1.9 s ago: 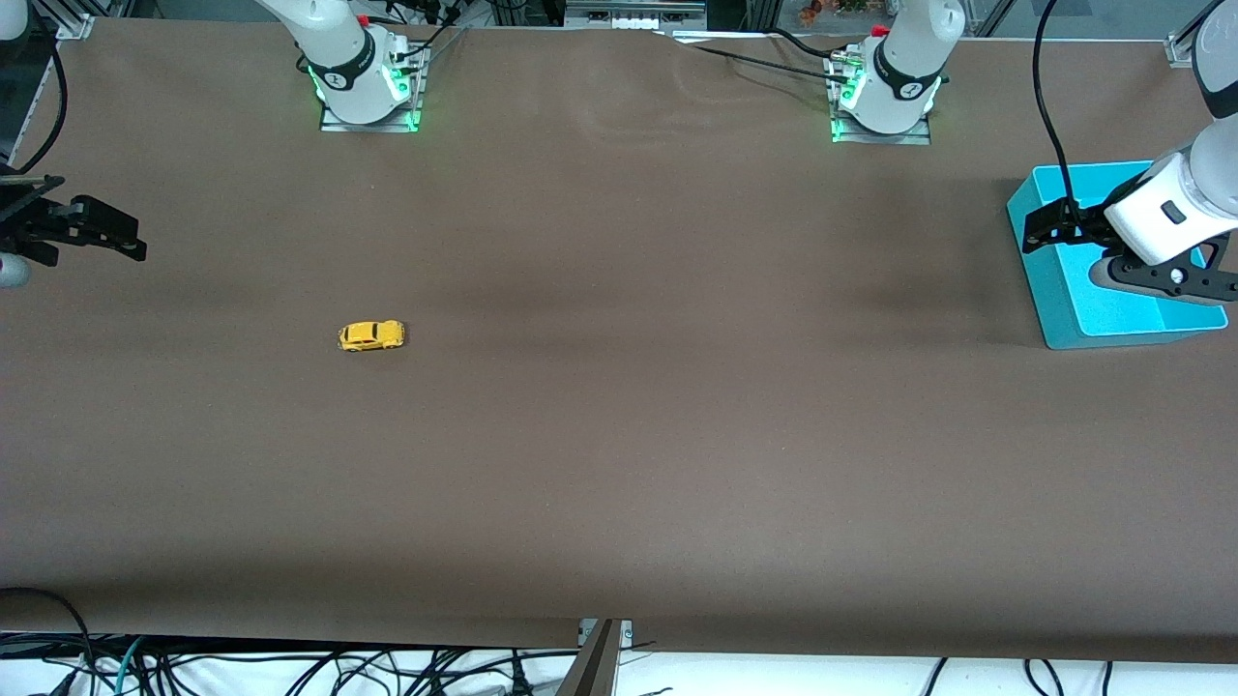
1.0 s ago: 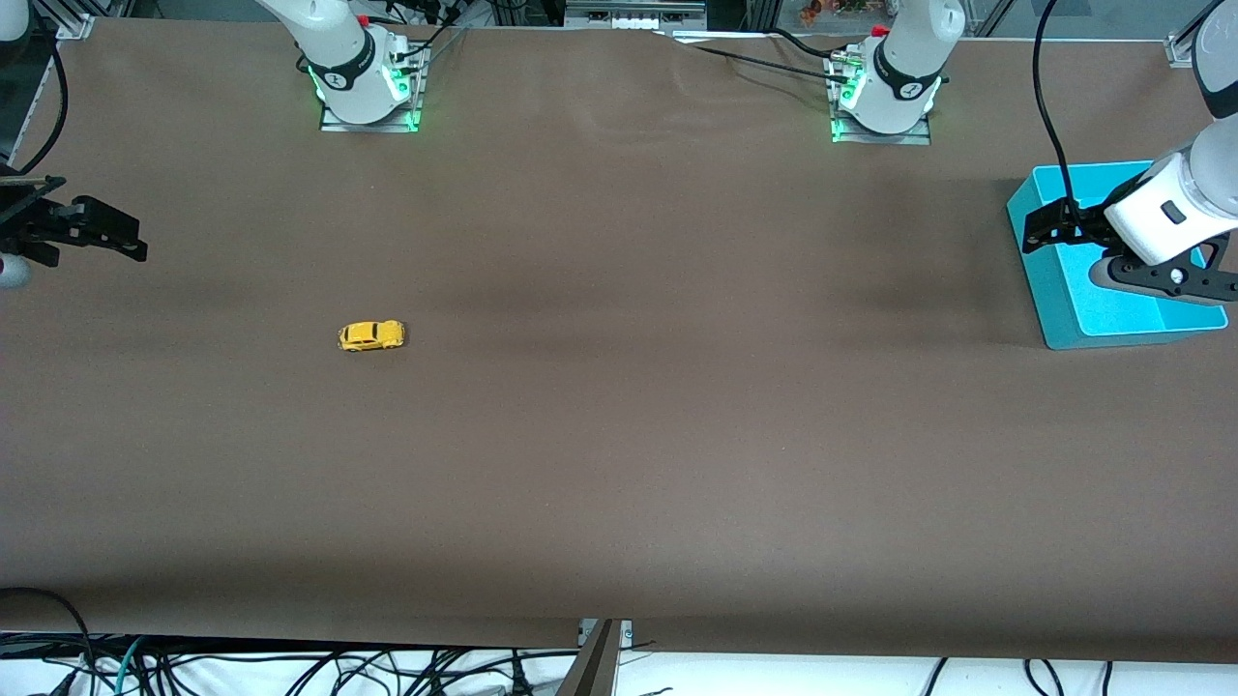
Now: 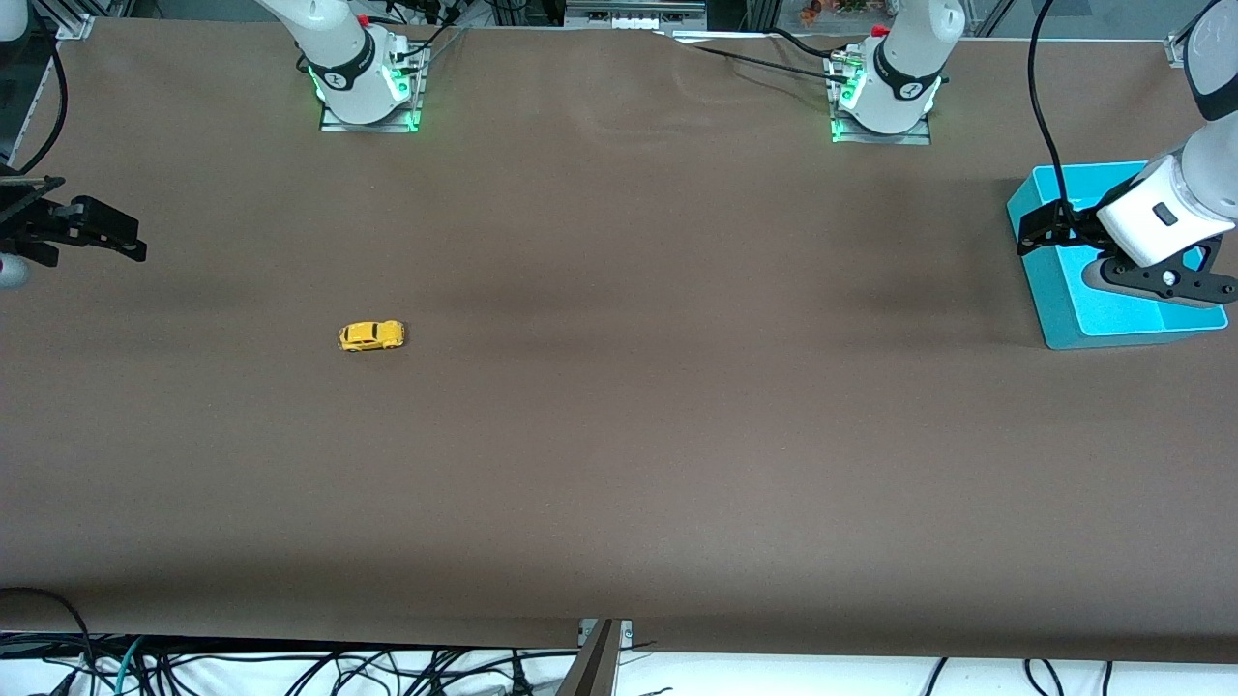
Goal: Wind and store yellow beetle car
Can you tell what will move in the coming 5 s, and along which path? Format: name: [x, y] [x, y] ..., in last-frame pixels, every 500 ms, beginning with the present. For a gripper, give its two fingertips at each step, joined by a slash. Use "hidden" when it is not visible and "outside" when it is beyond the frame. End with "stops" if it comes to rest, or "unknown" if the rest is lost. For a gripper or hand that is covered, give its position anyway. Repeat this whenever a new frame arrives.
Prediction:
yellow beetle toy car: [371, 336] [371, 336] [371, 336] [371, 336] [371, 336] [371, 336] [371, 336] [372, 338] [373, 342] [363, 343] [311, 345]
robot's right gripper: [59, 258]/[139, 253] [86, 261]/[165, 253] [201, 276]/[270, 258] [262, 323]/[305, 279] [309, 355]/[329, 303] [343, 359]/[352, 310] [355, 361]/[358, 314] [360, 360]/[361, 317] [364, 352]/[364, 332] [359, 353]/[360, 333] [301, 355]/[305, 335]

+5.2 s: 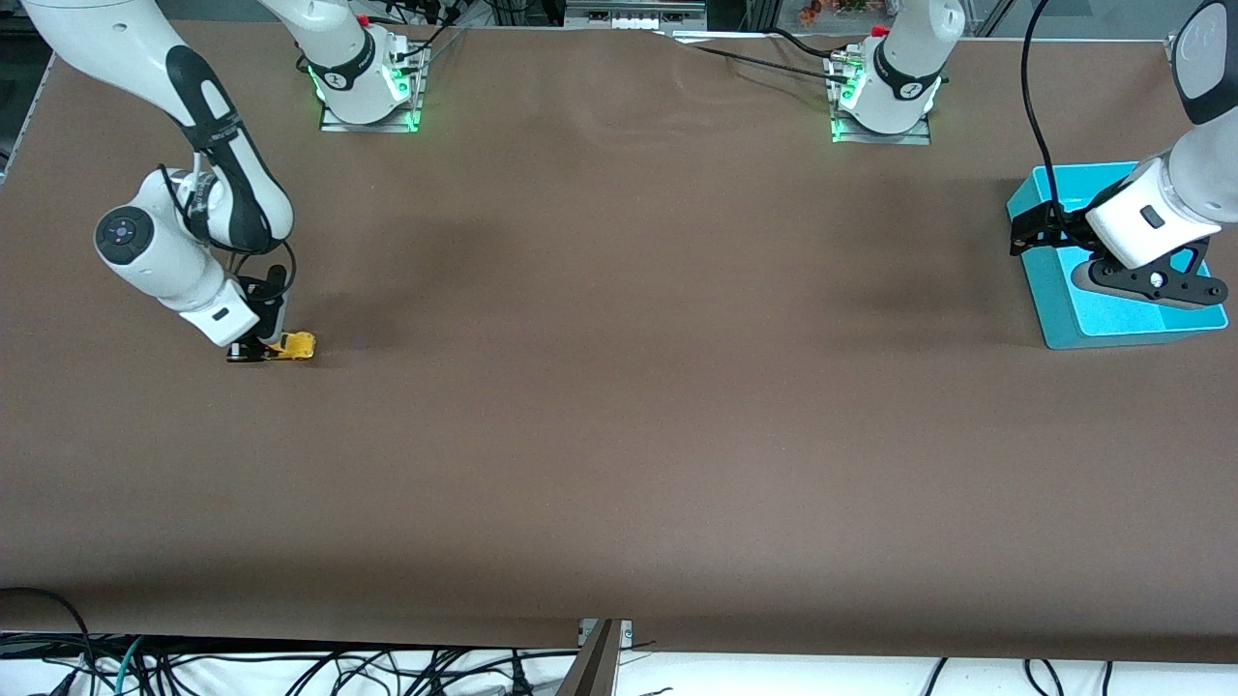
yellow beetle toy car: [284, 346] [282, 346] [391, 346] [641, 346] [858, 346] [922, 346] [987, 346] [1016, 346] stops
robot's left gripper: [1016, 247]/[1087, 261] [1016, 248]/[1087, 260] [1013, 247]/[1084, 260] [1011, 246]/[1081, 259] [1011, 246]/[1081, 259] [1007, 247]/[1077, 259] [1002, 251]/[1071, 263] [1012, 280]/[1070, 307] [992, 292]/[1027, 335] [1004, 305]/[1024, 353] [1010, 315]/[1025, 361]
robot's right gripper: [271, 354]/[275, 334] [260, 356]/[266, 331] [228, 373]/[240, 323] [205, 382]/[218, 330] [192, 389]/[219, 334] [183, 370]/[233, 322] [154, 342]/[217, 306] [152, 326]/[222, 308] [152, 310]/[224, 295] [102, 302]/[176, 293] [54, 260]/[139, 253]

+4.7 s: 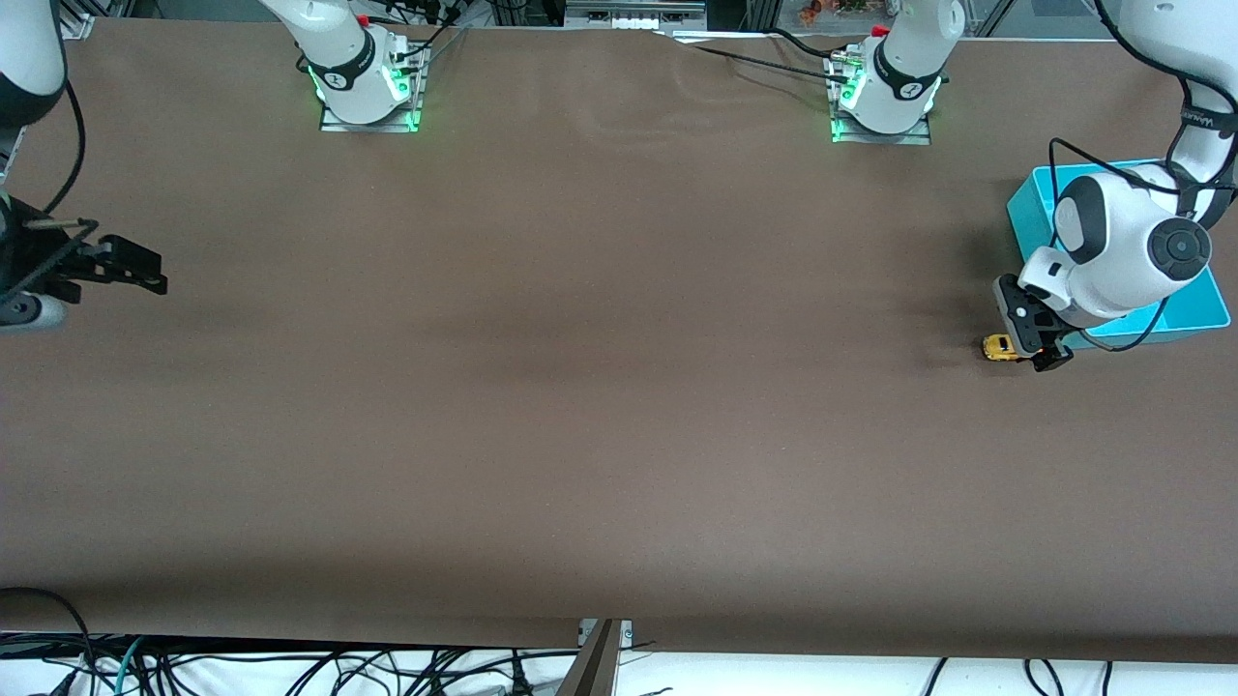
yellow beetle toy car: [1016, 346] [1016, 346] [1016, 350] [1034, 350] [1076, 316] [1116, 268] [1128, 234] [1108, 225] [1085, 222] stops
robot's left gripper: [1004, 310]/[1022, 357] [1010, 317]/[1024, 363] [1012, 333]/[1021, 360] [1034, 337]/[1042, 360] [1074, 302]/[1081, 328] [1122, 256]/[1127, 281] [1135, 215]/[1138, 238] [1102, 213]/[1105, 235] [1086, 212]/[1088, 234] [1091, 206]/[1096, 250] [1149, 230]/[1159, 281]
robot's right gripper: [79, 293]/[159, 285] [56, 257]/[140, 251] [72, 253]/[152, 247] [80, 253]/[159, 249] [84, 255]/[162, 251] stops

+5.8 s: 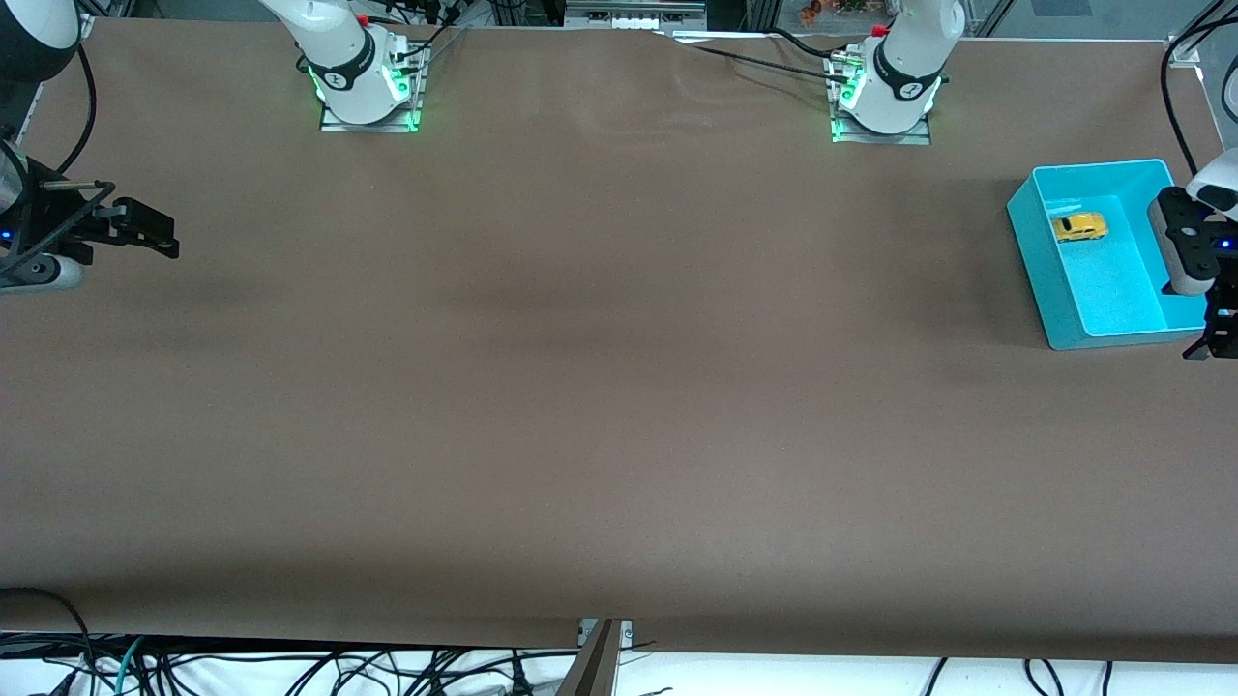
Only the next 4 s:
robot's left gripper: [1170, 296]/[1193, 354] [1116, 270]/[1178, 319] [1034, 237]/[1106, 258] [1029, 222]/[1098, 224] [1048, 226]/[1119, 234] [1057, 240]/[1128, 241] [1060, 248]/[1132, 247] stops

